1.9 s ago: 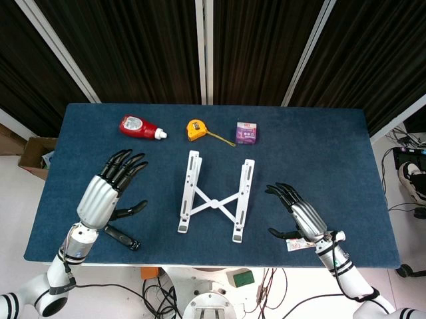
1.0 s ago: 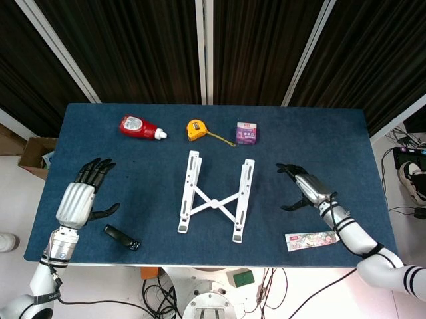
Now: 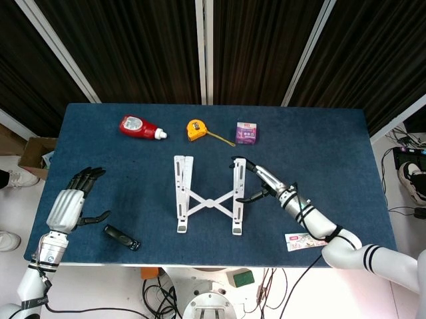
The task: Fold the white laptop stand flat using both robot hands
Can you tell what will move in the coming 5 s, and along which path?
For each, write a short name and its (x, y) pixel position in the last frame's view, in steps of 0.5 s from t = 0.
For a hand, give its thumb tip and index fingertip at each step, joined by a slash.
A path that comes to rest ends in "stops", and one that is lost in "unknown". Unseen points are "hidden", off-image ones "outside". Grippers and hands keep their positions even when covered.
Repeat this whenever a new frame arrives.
white laptop stand: (210, 195) (203, 201) (199, 205) (197, 207) (196, 212) stops
left robot hand: (110, 211)/(106, 171) (111, 218)/(110, 177) (111, 221)/(110, 180) (109, 224)/(109, 183) (114, 223)/(115, 183) (132, 219)/(132, 175) (151, 223)/(155, 176) (163, 230)/(170, 181) (165, 231)/(171, 184) (163, 240)/(170, 196) (163, 246)/(171, 201)
right robot hand: (236, 200)/(230, 166) (231, 226)/(217, 195) (224, 235)/(208, 210) (218, 245)/(203, 219) (209, 265)/(192, 238) (212, 265)/(195, 237) (213, 263)/(197, 237) (214, 262)/(198, 236) (214, 260)/(199, 234) (216, 257)/(201, 232) (216, 255)/(201, 231)

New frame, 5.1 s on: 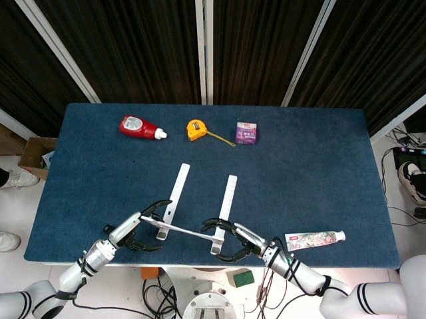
white laptop stand: (194, 213) (194, 213) (192, 215) (194, 212) (198, 209) (198, 211) (198, 211) (198, 211) (198, 211) (201, 209) (205, 210)
left robot hand: (162, 247)/(172, 201) (157, 239)/(162, 193) (152, 237)/(156, 191) (146, 233)/(150, 187) (136, 224)/(139, 178) (129, 203)/(139, 162) (158, 191)/(180, 156) (168, 189)/(191, 154) (168, 189)/(190, 154) (176, 193)/(197, 158) (185, 198)/(206, 162)
right robot hand: (216, 255)/(201, 231) (212, 252)/(198, 222) (209, 250)/(196, 223) (215, 235)/(209, 206) (232, 203)/(238, 181) (249, 205)/(247, 167) (240, 230)/(237, 213) (235, 233)/(228, 217) (231, 228)/(223, 213) (228, 224)/(221, 209) (226, 222)/(219, 206)

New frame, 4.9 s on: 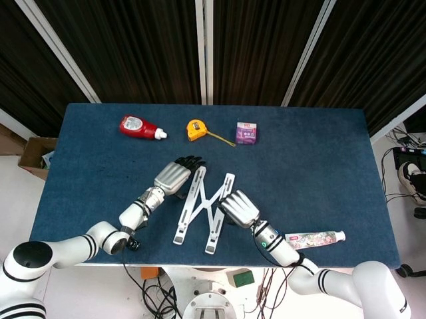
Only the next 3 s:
white laptop stand: (204, 209) (208, 210) (208, 211) (208, 211) (207, 209) (212, 205) (213, 203)
left robot hand: (184, 197)/(206, 162) (189, 200)/(210, 163) (164, 188)/(172, 145) (150, 190)/(154, 145) (145, 190)/(148, 145) (140, 188)/(142, 144) (87, 190)/(82, 145)
right robot hand: (226, 222)/(219, 206) (225, 221)/(217, 206) (233, 225)/(200, 201) (219, 223)/(187, 208) (213, 222)/(190, 208) (218, 217)/(196, 204) (266, 200)/(251, 165)

